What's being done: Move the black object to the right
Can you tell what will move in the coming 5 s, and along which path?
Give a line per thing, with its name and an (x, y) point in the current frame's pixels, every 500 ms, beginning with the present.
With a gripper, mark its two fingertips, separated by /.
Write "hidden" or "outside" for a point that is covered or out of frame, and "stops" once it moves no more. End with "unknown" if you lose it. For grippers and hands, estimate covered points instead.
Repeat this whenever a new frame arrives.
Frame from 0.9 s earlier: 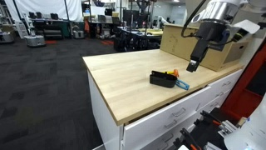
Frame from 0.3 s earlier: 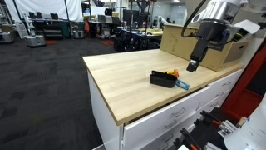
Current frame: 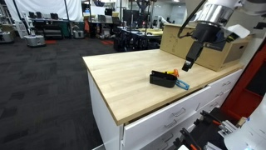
black plastic container: (162, 80) (162, 80) (162, 80) (162, 80) (162, 79) (162, 79) (161, 74) (167, 62) (178, 56) (185, 61) (185, 67)
gripper: (187, 67)/(184, 70) (174, 66)/(172, 73) (165, 67)/(164, 75) (157, 73)/(157, 80) (155, 76)/(154, 82) (154, 80)/(154, 82) (154, 79)/(154, 80) (157, 64)/(157, 64) (171, 56)/(171, 56) (178, 62)/(177, 62) (178, 66)/(177, 66)

